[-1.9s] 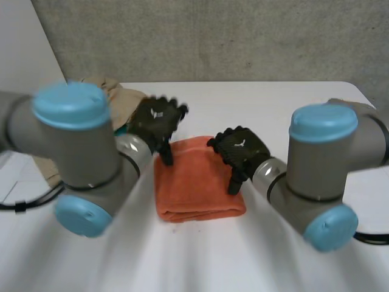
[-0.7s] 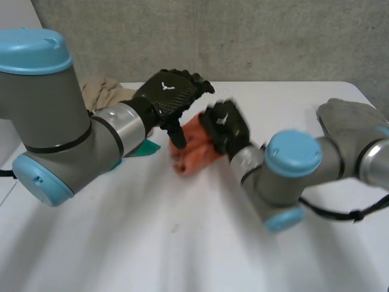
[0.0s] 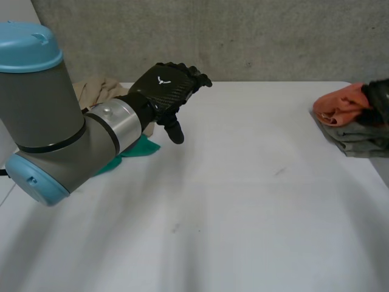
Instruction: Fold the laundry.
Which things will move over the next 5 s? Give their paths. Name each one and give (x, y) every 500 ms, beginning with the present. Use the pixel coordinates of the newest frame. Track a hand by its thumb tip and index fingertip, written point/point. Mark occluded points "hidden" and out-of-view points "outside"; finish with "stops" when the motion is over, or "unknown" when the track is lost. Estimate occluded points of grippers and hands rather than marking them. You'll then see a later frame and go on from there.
khaki shorts: (96, 125) (96, 125) (96, 125) (99, 116) (125, 123) (216, 179) (216, 179) (231, 136) (237, 128) (235, 128) (226, 120)
left robot hand: (179, 142)/(210, 85) (187, 147)/(221, 89) (173, 81)/(198, 0) (131, 78)/(147, 34) (122, 96)/(132, 74) (208, 178)/(231, 128) (174, 190)/(199, 159) (222, 199)/(250, 156) (180, 164)/(199, 119) (143, 151)/(158, 102) (145, 129)/(160, 79)
right robot hand: (363, 119)/(363, 91) outside outside outside (310, 172)/(283, 121) (305, 182)/(285, 129) (250, 226)/(252, 175) (270, 121)/(261, 94) (282, 110)/(276, 66) (272, 124)/(268, 95) (262, 111)/(252, 89)

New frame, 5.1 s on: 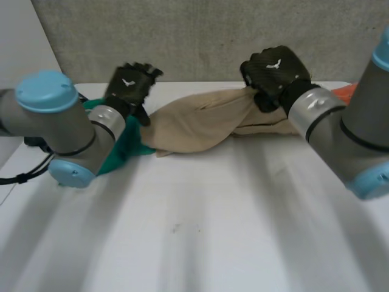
khaki shorts: (224, 119) (224, 116) (188, 126) (188, 142) (187, 161) (182, 169) (181, 170) (181, 170) (198, 165) (225, 192) (219, 156)
left robot hand: (146, 123)/(161, 74) (145, 102)/(150, 85) outside (146, 69)/(154, 54) (135, 82)/(144, 34) (137, 174)/(148, 113) (148, 243)/(160, 183) (162, 257)/(175, 231) (146, 237)/(158, 212) (142, 228)/(156, 202) (149, 127)/(155, 112)
right robot hand: (261, 106)/(249, 85) (272, 85)/(255, 55) outside (278, 94)/(278, 44) (278, 109)/(266, 57) (282, 169)/(256, 133) (276, 172)/(258, 152) (272, 169)/(257, 153) (312, 157)/(300, 148) (340, 195)/(328, 186) (301, 139)/(289, 124)

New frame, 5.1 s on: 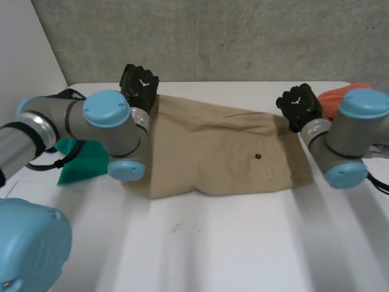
orange towel: (355, 109) (355, 109) (355, 109) (355, 109) (355, 109) (355, 109) (355, 109) (355, 109) (355, 109) (355, 111) (354, 119)
khaki shorts: (218, 149) (222, 161) (228, 168) (222, 164) (222, 176) (219, 182) (214, 182) (222, 166) (285, 86) (351, 58) (356, 99)
left robot hand: (151, 106)/(155, 94) (156, 118)/(166, 66) (155, 142)/(166, 82) (148, 153)/(158, 90) (182, 177)/(188, 117) (193, 193)/(200, 136) (205, 181)/(225, 122) (220, 151)/(257, 88) (210, 124)/(246, 52) (206, 114)/(243, 40) (214, 123)/(252, 49)
right robot hand: (293, 128)/(281, 111) (303, 158)/(287, 120) (299, 166)/(290, 151) (204, 185)/(187, 167) (238, 180)/(216, 142) (261, 179)/(236, 133) (257, 194)/(229, 146) (255, 193)/(226, 146) (316, 101)/(301, 66) (383, 64)/(380, 36) (387, 116)/(379, 78)

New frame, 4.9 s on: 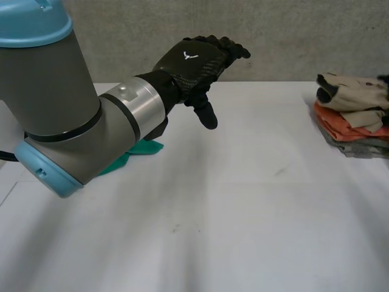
green towel: (105, 137) (105, 137) (105, 137) (156, 157) (208, 176) (208, 176) (208, 176) (208, 176) (221, 113) (232, 91) (228, 122)
black garment: hidden hidden (60, 120) (68, 121) (77, 122) stops
left robot hand: (211, 127)/(248, 55) (224, 109)/(266, 22) (86, 133)/(109, 93) (150, 155)/(174, 109) (213, 178)/(240, 125) (146, 150)/(167, 106) (153, 163)/(165, 132) (155, 149)/(167, 129) (117, 82)/(125, 67) (114, 53)/(121, 39) (119, 108)/(128, 88)
right robot hand: (387, 116)/(379, 78) outside (286, 160)/(258, 108) (297, 160)/(274, 107) (308, 159)/(289, 106) (263, 201)/(243, 143) (229, 193)/(220, 142) (232, 181)/(223, 148) (300, 98)/(288, 75) (332, 54)/(323, 33) (307, 118)/(294, 98)

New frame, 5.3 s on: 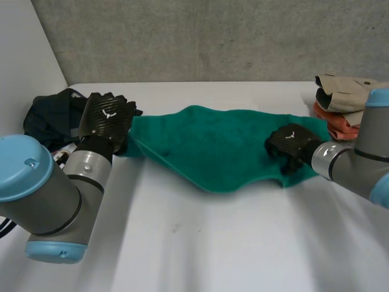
green towel: (224, 146) (231, 140) (208, 137) (185, 135) (202, 160) (216, 179) (215, 179) (216, 152) (215, 111) (211, 88) (213, 107)
left robot hand: (122, 151)/(132, 127) (119, 109)/(127, 90) (100, 91)/(108, 71) (80, 72)/(89, 52) (98, 108)/(107, 89) (113, 137)/(121, 120) (112, 139)/(120, 121) (71, 112)/(80, 94) (60, 63)/(68, 48) (82, 66)/(89, 53) (97, 98)/(104, 85)
right robot hand: (285, 171)/(268, 151) (302, 209)/(288, 161) (318, 180)/(308, 148) (334, 151)/(328, 134) (323, 155)/(309, 124) (311, 164)/(291, 124) (295, 178)/(282, 150) (349, 119)/(340, 103) (373, 54)/(365, 38) (342, 66)/(336, 49) (326, 103)/(319, 87)

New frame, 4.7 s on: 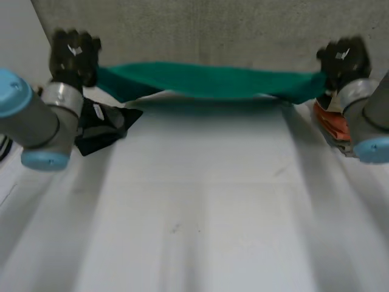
green towel: (210, 82) (216, 123) (222, 164) (220, 165) (220, 165) (270, 175) (205, 175) (204, 175) (202, 180) (201, 185) (201, 189)
left robot hand: (91, 83)/(97, 68) (102, 108)/(109, 95) (113, 134)/(121, 123) (129, 130)/(141, 97) (123, 156)/(139, 103) (115, 149)/(131, 91) (113, 156)/(129, 96) (131, 151)/(148, 89) (150, 176)/(162, 117) (169, 200)/(177, 144) (181, 215)/(186, 161)
right robot hand: (328, 88)/(322, 72) (325, 113)/(316, 97) (321, 139)/(311, 122) (311, 145)/(294, 100) (334, 190)/(320, 163) (387, 146)/(376, 132) (167, 206)/(144, 187) (268, 205)/(250, 178) (251, 206)/(232, 171) (234, 207)/(215, 165) (224, 207)/(204, 161)

